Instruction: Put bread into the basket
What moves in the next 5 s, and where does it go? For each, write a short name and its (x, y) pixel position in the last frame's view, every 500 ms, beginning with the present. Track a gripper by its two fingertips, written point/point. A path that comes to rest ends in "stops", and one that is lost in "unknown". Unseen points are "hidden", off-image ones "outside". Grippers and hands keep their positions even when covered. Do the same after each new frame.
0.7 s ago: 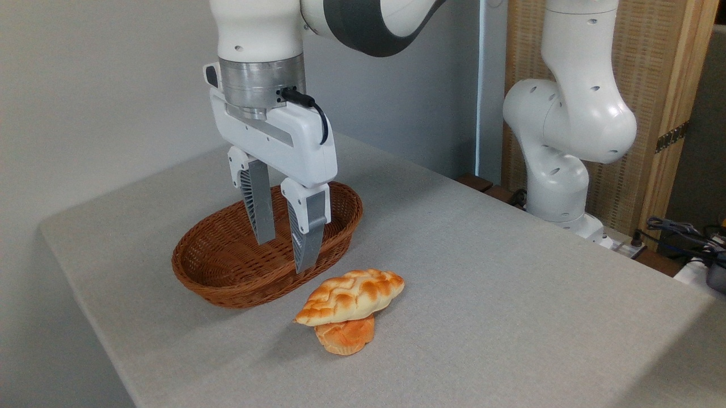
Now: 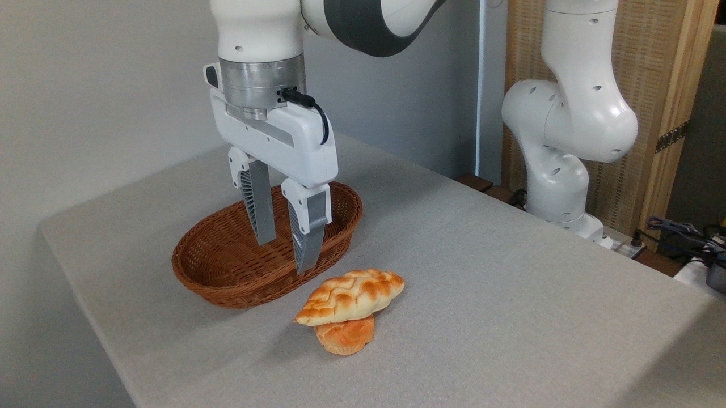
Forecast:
long golden bread loaf: (349, 297) (349, 297) (349, 297) (349, 297) (349, 297) (349, 296) (346, 293) (327, 275) (297, 239) (284, 228) (280, 242)
robot gripper: (267, 243)/(305, 272) (277, 245)/(315, 273) (297, 252)/(333, 280) (322, 265)/(356, 295) (331, 275)/(363, 305) (335, 284)/(362, 310) (336, 285)/(357, 305) (318, 265)/(336, 283) (287, 231)/(302, 247) (275, 221)/(289, 236) (268, 218)/(286, 239)

